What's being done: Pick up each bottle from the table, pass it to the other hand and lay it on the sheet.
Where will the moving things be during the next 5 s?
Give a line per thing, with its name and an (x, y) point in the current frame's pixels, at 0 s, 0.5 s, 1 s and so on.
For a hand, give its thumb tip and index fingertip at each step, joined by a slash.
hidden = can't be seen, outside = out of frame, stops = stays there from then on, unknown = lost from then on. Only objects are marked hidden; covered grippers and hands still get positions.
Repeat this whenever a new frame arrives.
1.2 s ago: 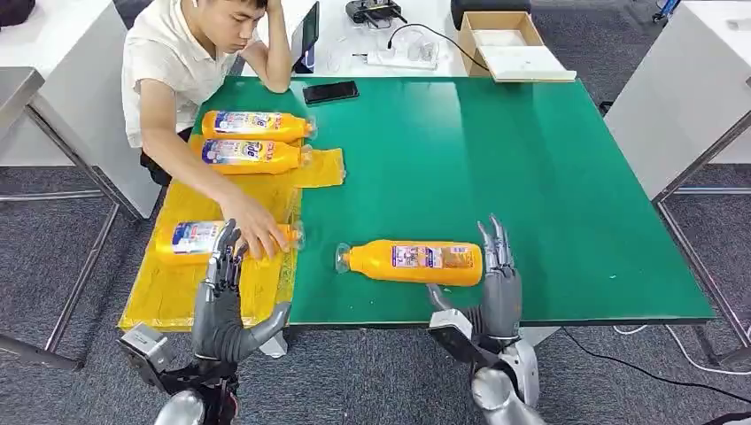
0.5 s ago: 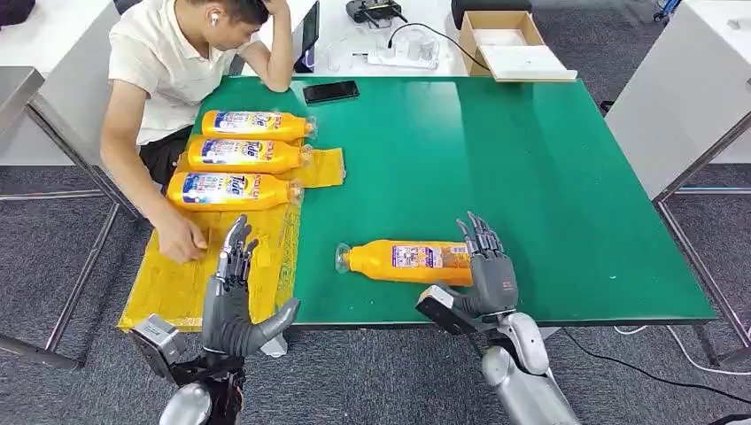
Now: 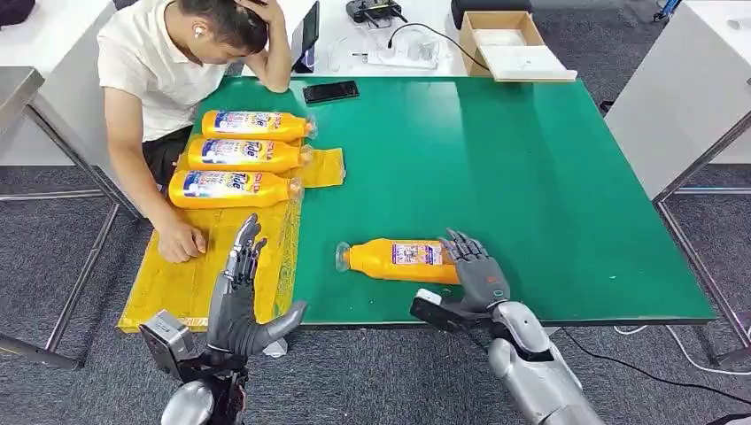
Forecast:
orange detergent bottle: (412, 262) (412, 262) (412, 257) (405, 256) (388, 261) (372, 265) (348, 269) (314, 271) (290, 278) (284, 281) (281, 275)
left robot hand: (304, 303)/(255, 216) (311, 302)/(262, 215) (314, 299)/(268, 211) (315, 295)/(272, 211) (315, 290)/(274, 217) (315, 286)/(276, 222) (320, 292)/(286, 225) (334, 314)/(309, 224) (323, 311)/(314, 240) (318, 308)/(311, 253) (313, 299)/(288, 251)
right robot hand: (427, 291)/(441, 237) (427, 281)/(440, 227) (429, 275)/(439, 231) (426, 277)/(433, 237) (414, 290)/(419, 244) (403, 302)/(404, 251) (385, 314)/(381, 256) (357, 323)/(344, 255) (322, 332)/(319, 262) (310, 334)/(304, 261) (309, 343)/(319, 255)
human hand on the left: (204, 249)/(196, 256) (205, 250)/(197, 257) (206, 252)/(197, 258) (206, 252)/(197, 258) (205, 252)/(196, 258) (204, 252)/(195, 258) (203, 252)/(195, 258) (204, 252)/(195, 258) (184, 246)/(173, 252) (175, 243)/(164, 249) (164, 224)/(157, 232)
human hand on the right: (248, 11)/(235, 1) (244, 13)/(230, 1) (248, 22)/(237, 4) (251, 26)/(242, 5) (251, 23)/(241, 4) (250, 19)/(241, 2) (248, 18)/(239, 2) (244, 18)/(235, 3) (218, 26)/(207, 14) (200, 24)/(189, 11) (191, 15)/(177, 7)

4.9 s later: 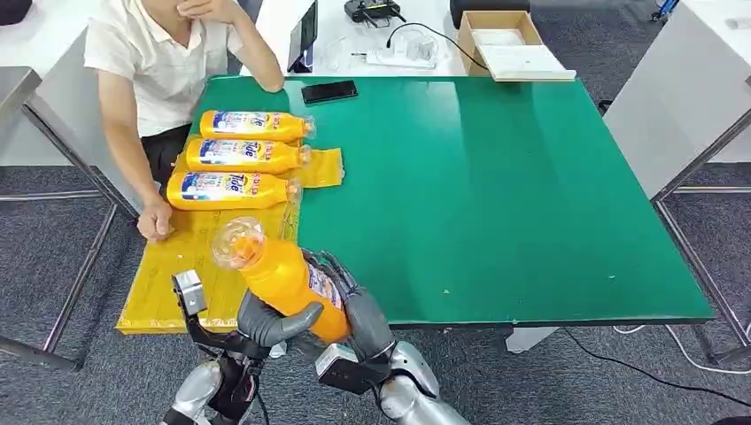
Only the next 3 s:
orange detergent bottle: (287, 281) (255, 255) (223, 251) (221, 252) (227, 249) (247, 251) (255, 252)
left robot hand: (319, 305)/(304, 251) (289, 275)/(227, 249) (235, 276)/(229, 224) (232, 270)/(231, 225) (241, 267)/(244, 220) (272, 277)/(278, 222) (297, 281)/(283, 208)
right robot hand: (299, 342)/(307, 252) (346, 350)/(367, 264) (406, 336)/(425, 252) (415, 325)/(438, 244) (408, 324)/(429, 248) (407, 325)/(427, 249) (421, 320)/(440, 248)
human hand on the left: (168, 229)/(160, 237) (148, 203)/(144, 214) (148, 193)/(144, 202) (162, 180)/(157, 190) (183, 83)/(190, 87) (212, 73)/(220, 80) (243, 61)/(252, 68)

